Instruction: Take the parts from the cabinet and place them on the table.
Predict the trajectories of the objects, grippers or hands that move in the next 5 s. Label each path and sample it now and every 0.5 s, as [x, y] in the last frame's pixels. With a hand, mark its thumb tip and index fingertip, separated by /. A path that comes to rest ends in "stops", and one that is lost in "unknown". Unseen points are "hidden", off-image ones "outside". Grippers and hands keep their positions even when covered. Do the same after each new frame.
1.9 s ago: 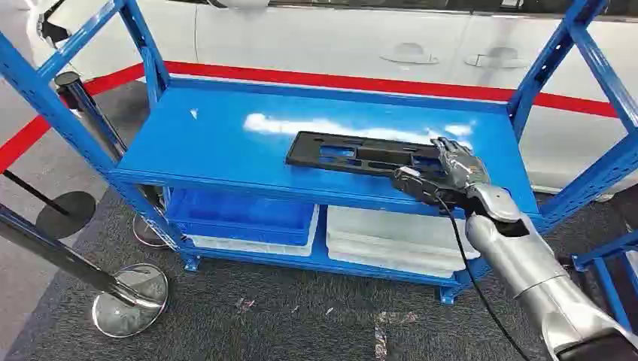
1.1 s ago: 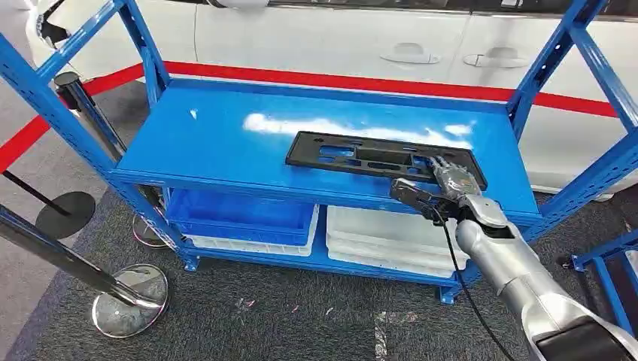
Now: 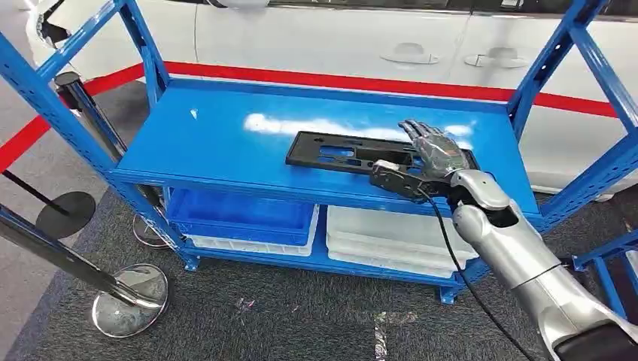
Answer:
black plastic license plate holder: [386, 160] [386, 160] [386, 160] [375, 165] [364, 171] [352, 179] [353, 187] [362, 185] [365, 172] [359, 143] [336, 114]
five-fingered robot hand: [401, 170]/[400, 123] [392, 177]/[389, 134] [388, 182]/[386, 140] [385, 184]/[382, 142] [383, 186]/[379, 144] [382, 189]/[380, 149] [375, 194]/[372, 166] [370, 193]/[366, 176] [373, 179]/[369, 165] [372, 154]/[368, 136] [366, 134]/[360, 110]

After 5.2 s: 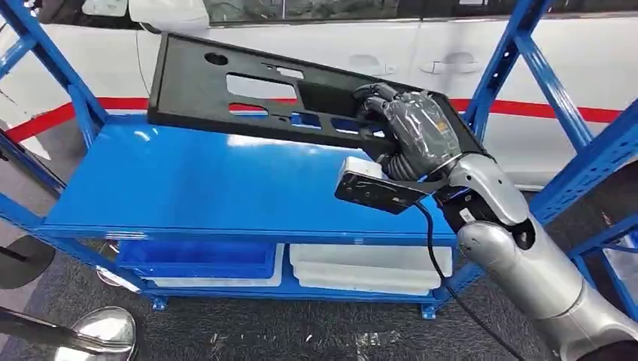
black plastic license plate holder: [324, 105] [309, 100] [304, 109] [303, 116] [299, 122] [297, 123] [303, 120] [306, 124] [318, 130] [321, 129] [357, 128]
five-fingered robot hand: [363, 130]/[356, 103] [357, 126]/[349, 98] [350, 135]/[342, 106] [350, 141]/[340, 111] [347, 146]/[335, 115] [345, 146]/[333, 115] [350, 145]/[339, 113] [353, 149]/[344, 118] [360, 157]/[352, 127] [363, 163]/[357, 131] [392, 165]/[388, 130]

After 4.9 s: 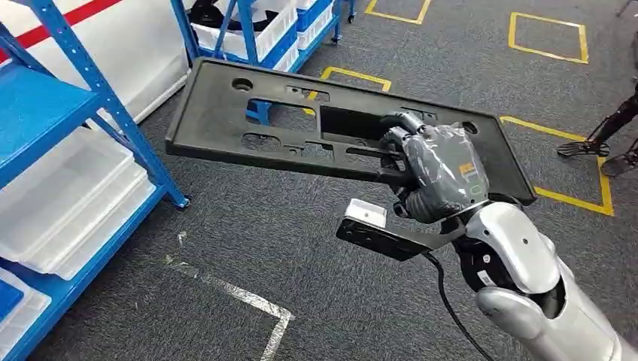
black plastic license plate holder: [351, 128] [391, 125] [431, 119] [448, 114] [459, 111] [459, 111] [460, 114] [463, 114] [466, 112] stops
five-fingered robot hand: [387, 165]/[383, 131] [417, 162]/[417, 118] [445, 153]/[450, 103] [460, 148]/[465, 97] [468, 145]/[474, 94] [466, 145]/[472, 95] [466, 148]/[472, 99] [469, 150]/[476, 100] [475, 150]/[483, 98] [480, 147]/[488, 93] [479, 147]/[487, 94]

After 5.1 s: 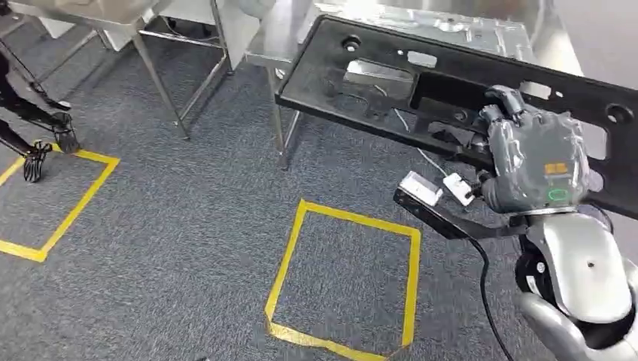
black plastic license plate holder: [469, 110] [467, 112] [455, 116] [438, 125] [432, 136] [427, 142] [423, 147] [419, 152] [396, 194] [382, 217] [371, 209]
water bottle with blue label: hidden hidden hidden [235, 11] [219, 13] [208, 25] [197, 40] [186, 55] [182, 63] [175, 64] [167, 58]
five-fingered robot hand: [478, 148]/[486, 95] [477, 149]/[484, 96] [465, 150]/[471, 99] [445, 153]/[445, 105] [435, 161]/[435, 116] [428, 164]/[429, 119] [422, 165]/[425, 121] [417, 167]/[421, 123] [396, 182]/[404, 120] [383, 192]/[392, 118] [380, 194]/[389, 120]
human hand on the left: outside outside [228, 10]/[233, 16] [230, 18]/[235, 24] [217, 20]/[222, 27] [204, 33]/[210, 40] [191, 47]/[199, 55] [178, 62]/[187, 70] [175, 70]/[184, 78] [169, 73]/[179, 81] [154, 89]/[161, 97]
human hand on the right: outside outside outside outside outside outside outside [177, 53]/[191, 58] [173, 61]/[189, 67] [169, 64]/[187, 72] [168, 65]/[185, 73]

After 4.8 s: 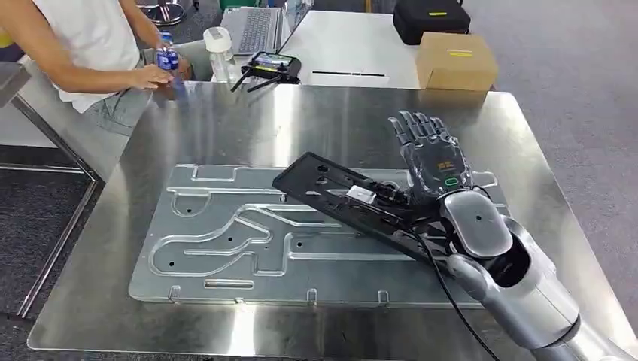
black plastic license plate holder: [381, 214] [357, 201] [357, 202] [336, 190] [325, 163] [325, 132] [325, 103] [318, 85] [306, 85] [279, 80] [266, 83]
water bottle with blue label: [167, 58] hidden [130, 110] [125, 75] [136, 52] [155, 40] [167, 25] [170, 21] [163, 20] [140, 16] [130, 19]
five-fingered robot hand: [381, 192]/[390, 119] [379, 195]/[388, 122] [380, 229]/[390, 164] [396, 227]/[411, 159] [400, 218]/[425, 154] [396, 218]/[428, 156] [402, 238]/[427, 170] [429, 261]/[442, 206] [433, 315]/[441, 292] [415, 353]/[420, 341] [402, 357]/[407, 349]
human hand on the left: [164, 71]/[173, 78] [139, 116]/[142, 126] [134, 104]/[139, 114] [123, 79]/[129, 86] [134, 61]/[142, 68] [155, 47]/[162, 54] [166, 31]/[173, 38] [169, 27]/[177, 33] [162, 26]/[169, 32] [139, 23]/[146, 29] [128, 27]/[135, 32]
human hand on the right: [166, 61]/[185, 72] [170, 72]/[183, 76] [166, 68]/[180, 72] [157, 51]/[170, 46] [164, 25]/[176, 27] [181, 10]/[191, 17] [191, 5]/[200, 10] [190, 7]/[200, 10] [184, 6]/[194, 10] [164, 3]/[174, 6] [153, 5]/[164, 9]

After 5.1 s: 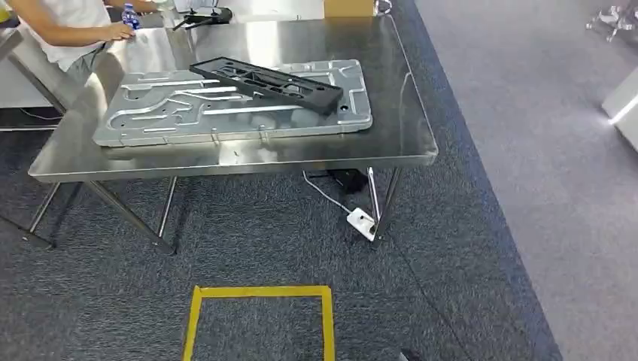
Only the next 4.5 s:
black plastic license plate holder: [267, 85] [262, 80] [296, 70] [290, 71] [288, 72] [288, 72] [289, 71] [290, 70] [276, 63] [280, 53]
water bottle with blue label: [131, 20] [128, 17] [149, 5] [144, 7] [143, 8] [143, 8] [143, 7] [145, 6] [139, 4] hidden
human hand on the left: [129, 28]/[136, 33] [126, 25]/[133, 31] [148, 7]/[155, 13] [143, 12]/[150, 18] [142, 13]/[149, 19] [142, 13]/[149, 19] [143, 12]/[150, 18] [145, 9]/[153, 16] [138, 9]/[145, 15] [146, 2]/[152, 6]

